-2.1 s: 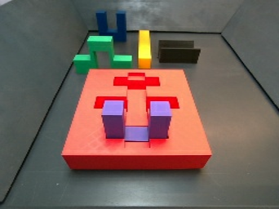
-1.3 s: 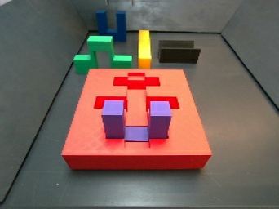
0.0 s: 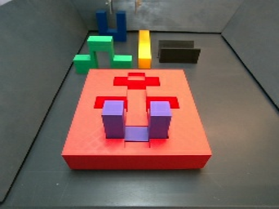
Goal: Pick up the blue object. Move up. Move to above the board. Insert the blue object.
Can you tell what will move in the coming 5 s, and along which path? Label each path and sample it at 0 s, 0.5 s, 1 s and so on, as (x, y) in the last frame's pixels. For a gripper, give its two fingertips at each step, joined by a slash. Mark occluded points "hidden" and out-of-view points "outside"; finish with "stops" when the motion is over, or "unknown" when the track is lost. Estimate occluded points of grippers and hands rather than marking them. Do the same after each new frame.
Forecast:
blue U-shaped block: (112, 27) (112, 27) (112, 27) (112, 27) (113, 26) (114, 26) (114, 27) (114, 17) (114, 1) hidden hidden
gripper: (135, 12)/(112, 13) (135, 18)/(112, 18) (134, 18)/(111, 19) (134, 19)/(111, 19) (127, 19)/(117, 19) (127, 18)/(117, 18) (128, 19)/(118, 19) (129, 16)/(119, 16) outside outside outside

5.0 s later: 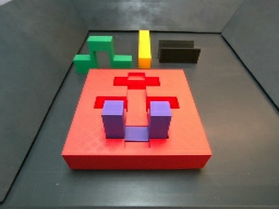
blue U-shaped block: hidden hidden hidden (119, 2) (143, 11) (147, 28) (146, 46) (141, 58) (136, 62) stops
gripper: outside outside outside outside outside (183, 10)/(161, 10) (176, 39)/(156, 39) (168, 49)/(149, 49) (164, 52)/(145, 52) (162, 50)/(144, 50) (162, 50)/(143, 50)

